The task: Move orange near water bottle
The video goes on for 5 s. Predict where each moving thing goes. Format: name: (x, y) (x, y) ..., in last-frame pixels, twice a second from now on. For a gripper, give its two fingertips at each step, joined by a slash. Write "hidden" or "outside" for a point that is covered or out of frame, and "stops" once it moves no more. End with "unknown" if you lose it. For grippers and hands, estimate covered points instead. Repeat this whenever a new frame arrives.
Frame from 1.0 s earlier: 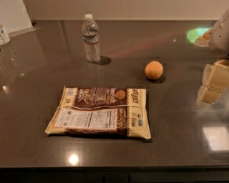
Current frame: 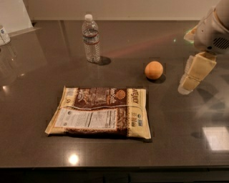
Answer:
orange: (154, 70) (154, 70) (154, 70) (154, 70) (154, 70) (148, 63) (142, 57) (133, 52) (120, 50) (116, 53) (113, 54)
robot gripper: (182, 92)/(185, 38) (168, 87)/(175, 42) (157, 85)/(166, 49) (153, 84)/(162, 53) (149, 83)/(157, 58) (143, 75)/(151, 55) (138, 67)/(144, 52) (130, 61)/(135, 49) (117, 59)/(122, 48) (112, 61)/(118, 50) (108, 63)/(114, 51)

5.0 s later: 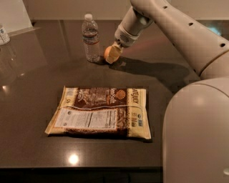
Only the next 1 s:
robot gripper: (108, 63)/(114, 51) (106, 64)/(113, 51) (104, 68)/(113, 47)

